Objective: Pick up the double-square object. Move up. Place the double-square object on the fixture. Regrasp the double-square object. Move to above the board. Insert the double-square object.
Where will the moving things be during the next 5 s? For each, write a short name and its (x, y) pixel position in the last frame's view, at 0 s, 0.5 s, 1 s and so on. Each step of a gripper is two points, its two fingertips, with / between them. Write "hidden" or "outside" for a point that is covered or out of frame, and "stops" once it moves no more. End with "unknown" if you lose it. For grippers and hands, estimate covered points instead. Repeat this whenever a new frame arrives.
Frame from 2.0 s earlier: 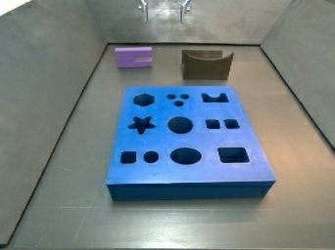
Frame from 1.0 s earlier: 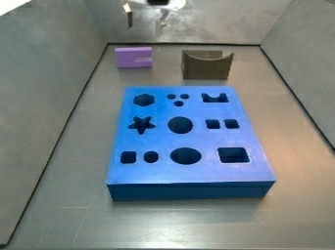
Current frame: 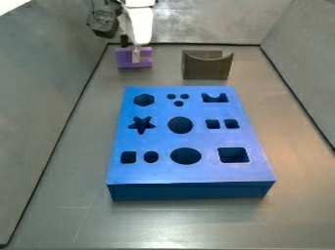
purple double-square peg: (133, 57) (133, 56) (133, 55) (132, 55) (131, 54) (130, 41) (129, 29) (128, 16) (132, 12) (136, 9) (141, 8)
gripper: (136, 62)/(126, 49) (130, 68)/(125, 54) (128, 64)/(125, 58) (126, 64)/(124, 58) (126, 63)/(124, 57) (125, 52)/(122, 46) (124, 40)/(121, 35) (122, 25)/(120, 20) (119, 5)/(117, 1) (128, 9)/(121, 5) (144, 15)/(132, 12)

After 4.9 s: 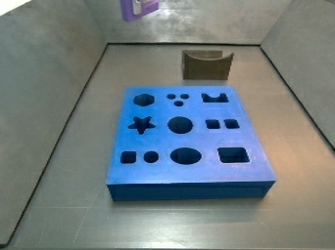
purple double-square peg: (139, 7) (150, 10) (164, 8) (177, 5) (188, 4) (199, 5) (208, 8) (208, 22) (207, 44) (207, 46) (207, 47)
gripper: (140, 14)/(129, 11) (157, 18)/(142, 17) (175, 13)/(159, 14) (188, 7)/(171, 9) (199, 6)/(182, 7) (211, 6)/(194, 7) (220, 6)/(204, 7) (219, 26)/(203, 27) (217, 51)/(203, 50) (217, 53)/(203, 52) (229, 42)/(196, 42)

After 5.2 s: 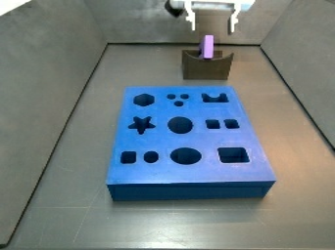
gripper: (231, 32)/(198, 32) (236, 9)/(200, 7) (241, 3)/outside (240, 3)/outside (238, 2)/outside outside outside outside (225, 21)/(192, 19) (222, 42)/(191, 42) (221, 55)/(191, 56)

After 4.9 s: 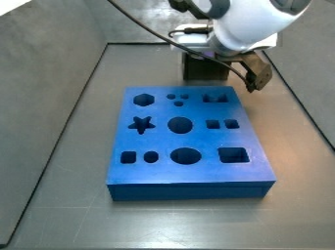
purple double-square peg: (207, 47) (207, 47) (208, 38) (213, 19) (217, 0) hidden hidden hidden hidden (166, 0) (168, 12)
gripper: (221, 54)/(191, 55) (221, 56)/(191, 56) (216, 43)/(202, 43) (223, 19)/(207, 19) outside outside outside outside outside outside outside

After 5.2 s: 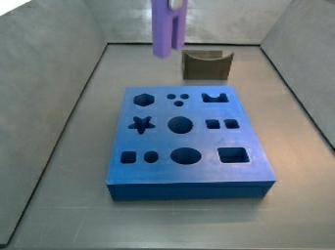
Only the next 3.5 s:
purple double-square peg: (169, 18) (185, 44) (196, 71) (211, 87) (224, 97) (227, 99) (228, 112) (225, 123)
gripper: (181, 10)/(158, 3) (192, 43)/(175, 34) (197, 73)/(187, 62) (211, 97)/(205, 85) (222, 99)/(216, 87) (227, 102)/(221, 87) (226, 116)/(221, 102) (223, 128)/(219, 114)

